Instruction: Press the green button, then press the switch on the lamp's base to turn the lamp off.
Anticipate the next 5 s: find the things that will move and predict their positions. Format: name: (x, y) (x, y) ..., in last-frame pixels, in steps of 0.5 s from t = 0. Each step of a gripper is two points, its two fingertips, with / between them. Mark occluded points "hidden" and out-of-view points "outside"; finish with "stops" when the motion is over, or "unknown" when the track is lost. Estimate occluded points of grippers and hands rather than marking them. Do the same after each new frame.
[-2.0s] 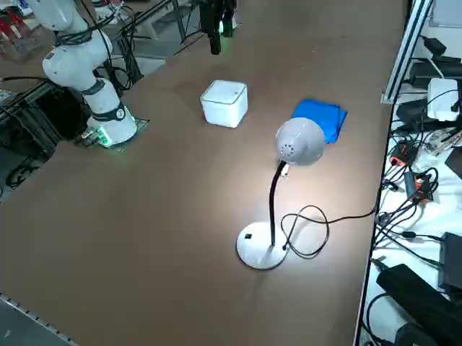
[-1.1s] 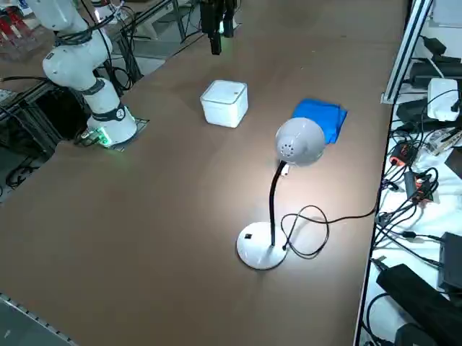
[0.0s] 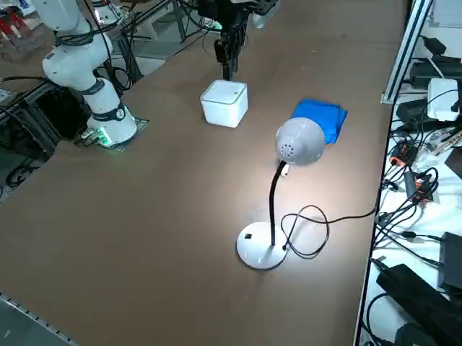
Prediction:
gripper: (229, 79)/(234, 73) (251, 93)/(252, 93) (284, 130)/(284, 129) (292, 148)/(292, 148) (288, 153)/(288, 153) stops

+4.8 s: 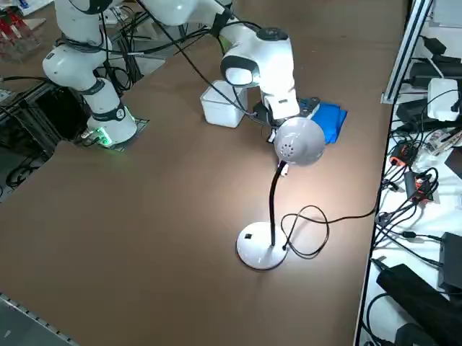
gripper: (286, 156)/(286, 155) (289, 154)/(289, 153) (281, 134)/(282, 134) (242, 119)/(242, 119) (209, 142)/(209, 141) (204, 188)/(205, 188) (224, 217)/(224, 217) (236, 226)/(237, 226) (243, 232)/(244, 231) stops

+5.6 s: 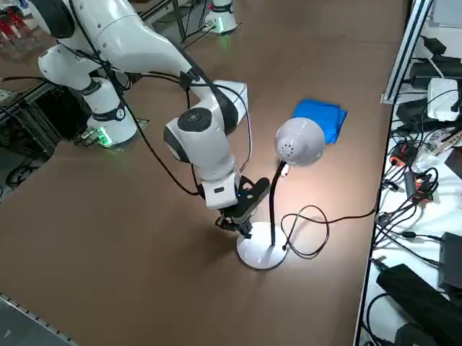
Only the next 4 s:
gripper: (246, 232)/(247, 232) (246, 233)/(246, 233) (243, 221)/(244, 221) (215, 171)/(216, 170) (198, 128)/(211, 116) (229, 65)/(242, 48) (215, 45)/(229, 28) (206, 48)/(221, 31) (208, 49)/(223, 32)

